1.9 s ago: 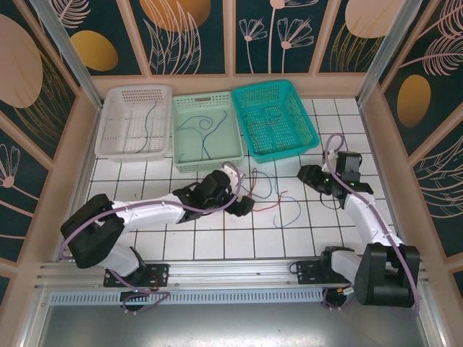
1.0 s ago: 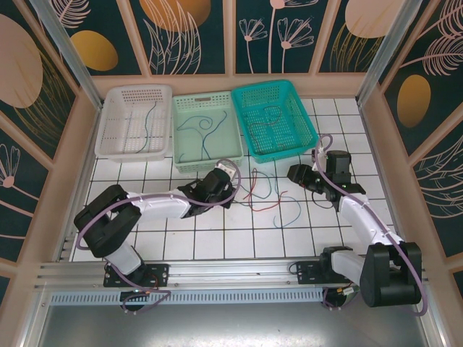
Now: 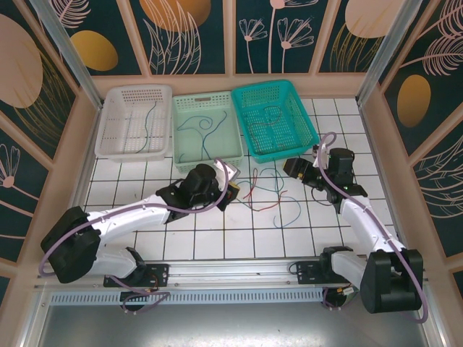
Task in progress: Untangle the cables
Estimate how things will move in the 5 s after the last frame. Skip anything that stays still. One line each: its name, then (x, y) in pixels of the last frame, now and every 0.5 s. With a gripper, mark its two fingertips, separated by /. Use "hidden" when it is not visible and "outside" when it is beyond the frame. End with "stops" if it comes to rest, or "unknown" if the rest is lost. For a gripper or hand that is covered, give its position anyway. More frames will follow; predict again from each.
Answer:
green cable: (260, 188) (260, 189) (261, 190) (262, 190) (266, 192) (269, 192) (268, 190) (214, 137) (156, 98) (149, 113) (142, 129)
robot's left gripper: (238, 189)/(238, 189) (238, 189)/(239, 189) (238, 190)/(239, 190) (238, 191)/(238, 191) (246, 204)/(247, 204) (262, 215)/(262, 215) (260, 207)/(260, 207) (208, 155)/(209, 155) (153, 124)/(153, 124) (139, 130)/(139, 130) (143, 133)/(143, 133)
robot's right gripper: (284, 164)/(295, 169) (272, 168)/(280, 171) (266, 172)/(272, 174) (268, 170)/(269, 171) (276, 146)/(276, 145) (282, 135)/(282, 135) (274, 128)/(282, 132) (286, 123)/(302, 129) (289, 129)/(305, 135) (293, 139)/(309, 145) (300, 153)/(317, 160)

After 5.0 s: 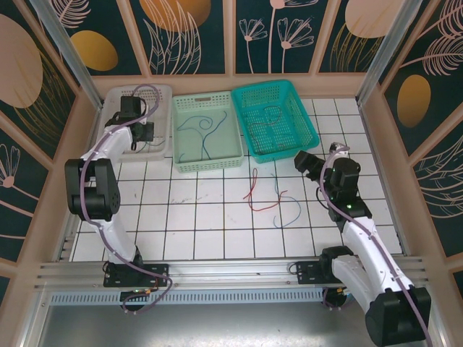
red cable: (260, 193) (260, 193) (260, 193) (260, 193) (260, 193) (260, 193) (260, 193) (260, 194) (263, 199) (267, 200) (271, 200)
robot's left gripper: (142, 132)/(143, 132) (136, 138)/(150, 138) (129, 112)/(155, 110) (202, 153)/(223, 161) (235, 181)/(249, 188) (249, 180)/(259, 184) (255, 180)/(262, 183) (258, 185)/(259, 185) (259, 185)/(259, 185) (266, 181)/(266, 181) (270, 184)/(270, 185)
robot's right gripper: (300, 152)/(317, 160) (304, 155)/(320, 163) (304, 162)/(318, 170) (290, 176)/(301, 182) (283, 182)/(294, 187) (283, 183)/(294, 189) (283, 182)/(295, 187) (284, 181)/(295, 187) (283, 173)/(291, 176) (275, 171)/(281, 173) (273, 172)/(277, 171)

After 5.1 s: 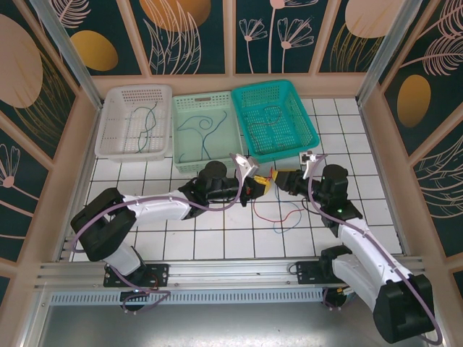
red cable: (272, 200) (273, 201) (273, 202) (269, 203) (262, 200) (255, 192) (252, 189) (254, 190) (257, 195) (261, 202) (258, 194)
robot's left gripper: (270, 184)/(270, 185) (272, 185)/(272, 185) (273, 187)/(274, 187) (268, 194)/(268, 194) (261, 193)/(262, 193) (252, 180)/(252, 180) (250, 177)/(250, 177) (252, 178)/(252, 178) (252, 184)/(252, 185) (261, 193)/(261, 193) (259, 188)/(259, 188)
robot's right gripper: (273, 172)/(278, 171) (271, 175)/(276, 174) (273, 173)/(273, 173) (269, 171)/(269, 171) (287, 148)/(306, 146) (281, 144)/(289, 152) (262, 150)/(264, 162) (249, 156)/(251, 168) (249, 155)/(249, 159) (252, 153)/(252, 153) (263, 147)/(277, 149)

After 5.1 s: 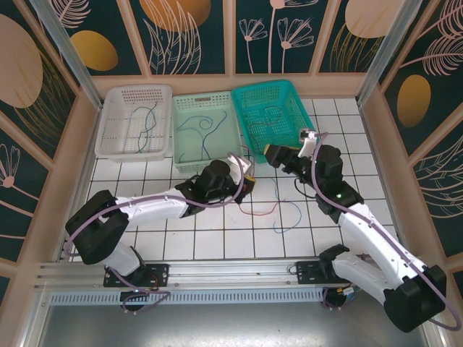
red cable: (257, 192) (252, 176) (248, 160) (247, 141) (258, 115) (268, 89) (267, 121) stops
robot's left gripper: (255, 181)/(255, 181) (245, 154)/(245, 154) (250, 144)/(250, 144) (247, 139)/(248, 140) (256, 102)/(257, 103) (269, 79)/(269, 79) (264, 105)/(272, 110) (252, 109)/(271, 119) (259, 174)/(274, 187) (273, 209)/(285, 220) (277, 219)/(287, 228)
robot's right gripper: (267, 146)/(281, 148) (268, 163)/(277, 167) (264, 165)/(273, 170) (271, 167)/(271, 168) (283, 156)/(291, 166) (291, 172)/(303, 181) (293, 175)/(305, 185) (286, 184)/(300, 190) (293, 176)/(307, 184) (298, 168)/(312, 176) (300, 166)/(314, 175)

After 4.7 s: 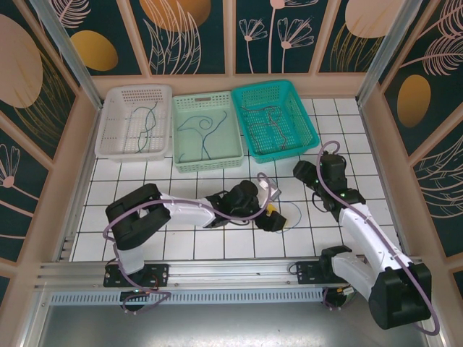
blue cable: (286, 209) (286, 209) (283, 209) (269, 200) (260, 195) hidden hidden (197, 130) (202, 137) (207, 144) (208, 145)
robot's left gripper: (276, 211)/(287, 221) (277, 222)/(284, 228) (273, 220)/(274, 220) (261, 199)/(261, 199) (238, 168)/(238, 168) (201, 123)/(201, 123) (190, 97)/(190, 97) (197, 83)/(197, 83) (198, 120)/(198, 120) (191, 123)/(202, 127) (171, 131)/(198, 137)
robot's right gripper: (299, 167)/(313, 175) (300, 167)/(314, 175) (296, 167)/(309, 174) (278, 172)/(292, 175) (273, 174)/(287, 177) (274, 171)/(288, 174) (275, 170)/(289, 173) (276, 170)/(289, 174) (275, 173)/(289, 176) (274, 171)/(289, 175) (293, 156)/(312, 159)

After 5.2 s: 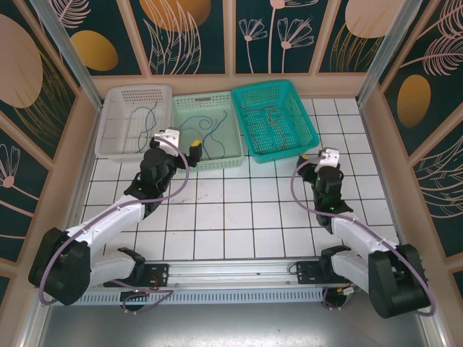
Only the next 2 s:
robot's left gripper: (169, 135)/(196, 141) (158, 140)/(186, 144) (117, 162)/(145, 158) (125, 162)/(152, 159) (124, 159)/(150, 156)
robot's right gripper: (306, 155)/(326, 159) (319, 158)/(337, 163) (316, 155)/(338, 160) stops

